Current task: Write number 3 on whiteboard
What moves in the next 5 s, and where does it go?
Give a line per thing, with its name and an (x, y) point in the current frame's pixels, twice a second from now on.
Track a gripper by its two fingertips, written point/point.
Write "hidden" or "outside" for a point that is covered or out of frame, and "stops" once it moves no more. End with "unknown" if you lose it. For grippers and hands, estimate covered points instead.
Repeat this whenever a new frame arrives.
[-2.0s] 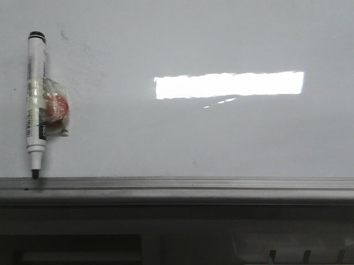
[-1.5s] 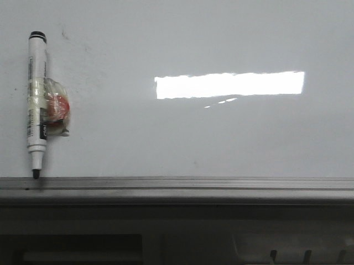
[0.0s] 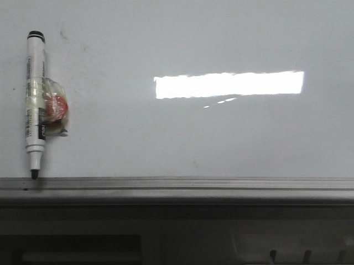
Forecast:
white marker with taped red magnet: (42, 104) (42, 104) (42, 104) (46, 98) (64, 67) (82, 35) (91, 19) (90, 21) (86, 25) hidden (153, 7)
left gripper: outside outside outside (43, 95)/(9, 101) (58, 97)/(42, 88) (74, 99)/(76, 74) (81, 100)/(93, 67) (80, 102)/(92, 69) (83, 103)/(87, 71) outside outside

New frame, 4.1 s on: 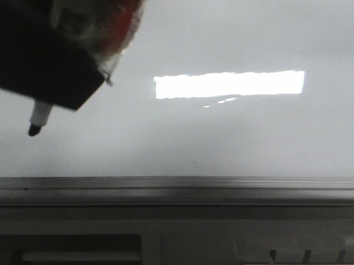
white marker with taped red magnet: (86, 19) hidden (153, 7) (182, 16) (202, 28) (210, 44) (215, 54) hidden hidden hidden hidden
right gripper: outside outside outside outside (205, 9)/(224, 13) (212, 25)/(231, 31) (216, 34)/(235, 41) outside outside outside outside

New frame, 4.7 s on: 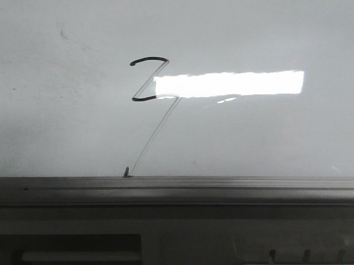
white marker with taped red magnet: hidden hidden hidden hidden hidden (100, 29) (105, 48) (107, 55) stops
left gripper: outside outside outside (69, 4)/(58, 1) (89, 41)/(77, 13) (109, 77)/(97, 25) (120, 66)/(97, 13) outside outside outside outside

